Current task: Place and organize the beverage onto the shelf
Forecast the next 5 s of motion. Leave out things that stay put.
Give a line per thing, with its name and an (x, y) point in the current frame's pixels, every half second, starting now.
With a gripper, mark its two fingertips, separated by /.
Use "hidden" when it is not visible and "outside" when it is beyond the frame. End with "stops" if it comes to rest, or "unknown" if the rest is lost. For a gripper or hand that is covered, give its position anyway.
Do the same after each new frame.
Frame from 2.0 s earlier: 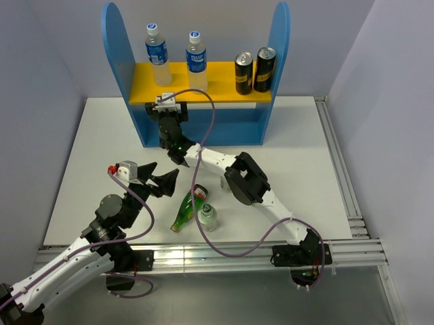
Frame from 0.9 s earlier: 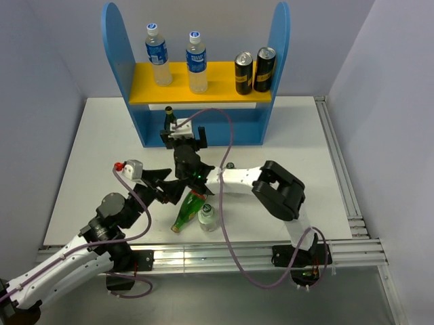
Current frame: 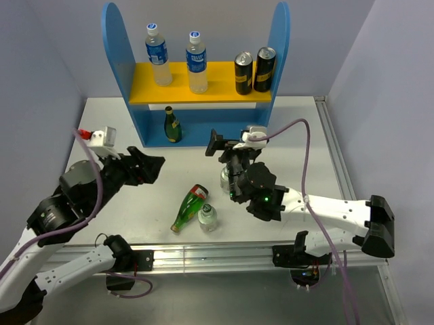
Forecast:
green bottle with red label: (190, 207) (190, 207) (190, 207) (189, 205) (187, 198) (182, 196) (182, 195) hidden (180, 185) (179, 181) (179, 180)
robot's left gripper: (143, 158)/(165, 158) (156, 199)/(180, 200) (168, 220)/(191, 220) (165, 224)/(186, 222) (175, 221)/(184, 220) (173, 220)/(181, 220) (176, 203)/(184, 202) (176, 196)/(184, 197) (173, 188)/(181, 189) (169, 179)/(183, 181) (154, 178)/(171, 176)
robot's right gripper: (214, 129)/(243, 131) (252, 137)/(278, 142) (261, 147)/(287, 152) (263, 150)/(288, 154) (262, 150)/(287, 155) stops

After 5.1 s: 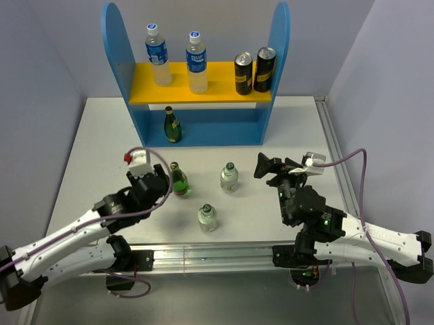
green bottle with yellow label: (172, 126) (172, 126) (172, 126) (172, 126) (172, 126) (172, 126) (172, 126) (172, 126) (167, 124) (158, 122) (155, 122)
green bottle with red label: (179, 180) (179, 180) (179, 180) (180, 179) (181, 174) (186, 164) (190, 142) (188, 132) (183, 127) (176, 124) (172, 123)
robot's left gripper: (152, 180)/(168, 177) (163, 172)/(175, 170) (168, 171)/(182, 171) (173, 167)/(183, 167) (173, 161)/(182, 161) (180, 150)/(189, 151) (184, 130)/(192, 131) (182, 119)/(189, 119) (180, 114)/(187, 114) (167, 109)/(174, 108) (159, 110)/(181, 106)
robot's right gripper: (260, 153)/(285, 158) (259, 153)/(284, 157) (259, 153)/(284, 157) (260, 152)/(285, 157) (260, 152)/(285, 157) (260, 153)/(285, 158) (260, 153)/(285, 158) (256, 153)/(281, 158) (252, 154)/(277, 158) stops

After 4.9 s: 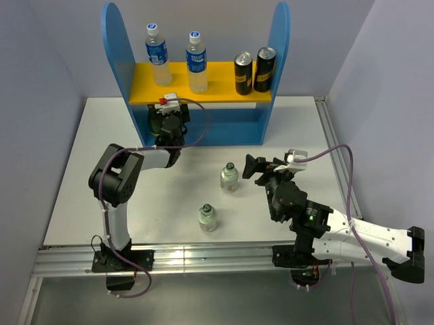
robot's left gripper: (159, 109)/(180, 105) (162, 120)/(184, 117) (162, 140)/(187, 136) (166, 175)/(192, 174) (155, 182)/(181, 181) (149, 185)/(174, 183) stops
robot's right gripper: (249, 154)/(274, 157) (251, 153)/(276, 157) (231, 160)/(255, 160) (217, 168)/(240, 166) (225, 159)/(233, 159) (225, 144)/(232, 144) (236, 121)/(243, 122) (239, 110)/(246, 112) (243, 105)/(250, 107) (236, 102)/(254, 110) (237, 110)/(257, 118)

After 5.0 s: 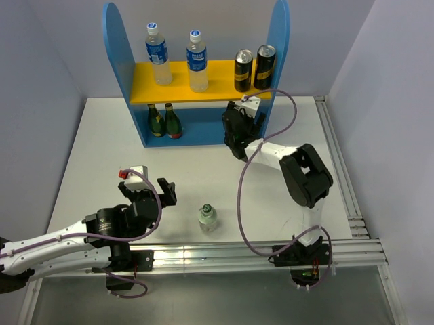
clear glass bottle with green cap: (207, 217) (207, 217) (211, 220) (219, 223) (223, 225) (222, 223) (218, 219) (217, 190) (214, 145) (216, 131) (221, 125)
robot's left gripper: (148, 185)/(173, 183) (149, 185)/(174, 183) (181, 196)/(204, 205) (192, 197)/(215, 208) (210, 206)/(230, 225) (214, 206)/(235, 223) (223, 202)/(230, 206) (214, 173)/(221, 176) (212, 131)/(219, 133) (216, 115)/(222, 116) (219, 109)/(229, 110)
robot's right gripper: (237, 111)/(258, 119) (239, 118)/(260, 126) (246, 141)/(269, 148) (256, 153)/(280, 160) (255, 155)/(279, 161) stops

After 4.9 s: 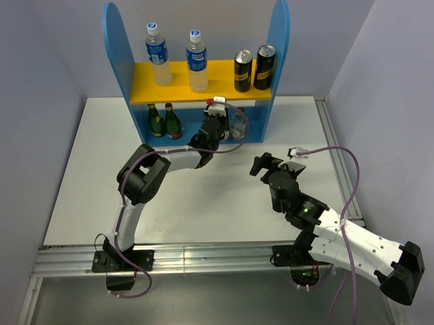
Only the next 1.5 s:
robot's left gripper: (220, 110)/(227, 111) (215, 108)/(237, 111) (202, 128)/(226, 131) (148, 150)/(176, 147)
robot's right gripper: (257, 157)/(280, 164) (257, 157)/(279, 164) (256, 160)/(279, 166) (278, 133)/(299, 137)

